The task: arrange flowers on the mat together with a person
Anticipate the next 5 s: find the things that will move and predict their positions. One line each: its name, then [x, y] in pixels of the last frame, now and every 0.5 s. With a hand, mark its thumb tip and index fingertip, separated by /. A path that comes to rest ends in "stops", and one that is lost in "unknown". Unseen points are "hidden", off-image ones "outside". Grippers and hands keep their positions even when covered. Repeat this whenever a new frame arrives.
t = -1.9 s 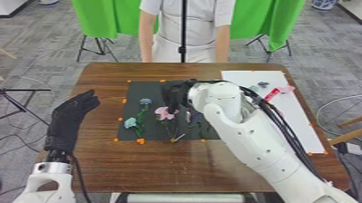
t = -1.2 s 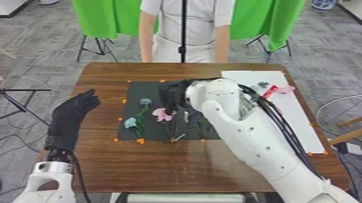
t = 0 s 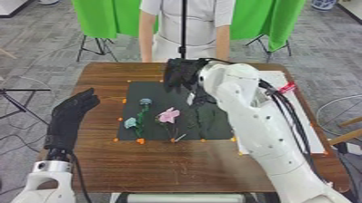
light blue flower: hidden [253, 90] [253, 90] [253, 90] [253, 90] [238, 97] [215, 106] [193, 116] [185, 119] stops
left robot hand: [93, 89]/[97, 96] [98, 91]/[102, 98] [104, 89]/[108, 97] [107, 88]/[111, 95] [107, 87]/[111, 94] [105, 87]/[109, 94] [104, 86]/[108, 93] [103, 86]/[107, 93] [100, 85]/[105, 93] [97, 85]/[103, 93] [95, 84]/[101, 93]
right robot hand: [178, 90]/[167, 90] [275, 33]/[253, 18] [270, 79]/[256, 84] [269, 87]/[258, 96] [265, 90]/[255, 99] [263, 92]/[253, 100] [261, 93]/[252, 101] [260, 94]/[251, 101] [260, 93]/[252, 101] [262, 92]/[254, 100] [274, 91]/[268, 90]
human hand on the left: outside outside outside [143, 50]/[135, 57] [197, 75]/[199, 82] [212, 91]/[219, 97] [198, 97]/[205, 103] [184, 104]/[191, 110] outside outside outside

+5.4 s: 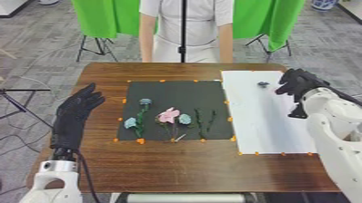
narrow pink flower: [284, 90] [284, 90] [285, 93] [282, 91] [260, 77] [214, 84] [206, 95] [206, 105] [207, 109] stops
right robot hand: [284, 90]/[280, 82] [285, 91]/[280, 89] [286, 95]/[281, 94] [282, 93]/[278, 93] [261, 81]/[256, 81] [218, 87]/[213, 87] [209, 98]/[204, 98] [209, 109]/[203, 108] [209, 111]/[203, 111] [212, 113]/[196, 110] [224, 81]/[216, 71]

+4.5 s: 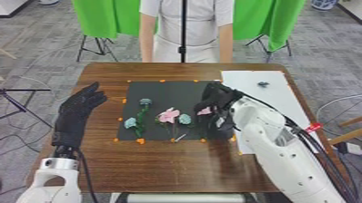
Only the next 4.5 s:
dark blue flower: [263, 85] hidden hidden hidden [263, 85] [263, 84] [247, 99] [221, 121] stops
left robot hand: [98, 83]/[103, 92] [98, 83]/[104, 92] [102, 85]/[107, 94] [106, 87]/[111, 96] [108, 89]/[112, 97] [107, 89]/[112, 97] [107, 89]/[111, 96] stops
right robot hand: [212, 113]/[196, 110] [224, 81]/[216, 71] [249, 84]/[240, 81] [274, 87]/[263, 90] [286, 89]/[276, 96] [281, 90]/[271, 97] [278, 92]/[270, 98] [277, 93]/[269, 99] [275, 95]/[267, 101] [274, 96]/[266, 101]
human hand on the left: outside outside outside outside [188, 52]/[186, 55] [251, 75]/[259, 78] [244, 96]/[249, 101] [216, 106]/[219, 115] [189, 77]/[190, 87] [156, 51]/[154, 58]

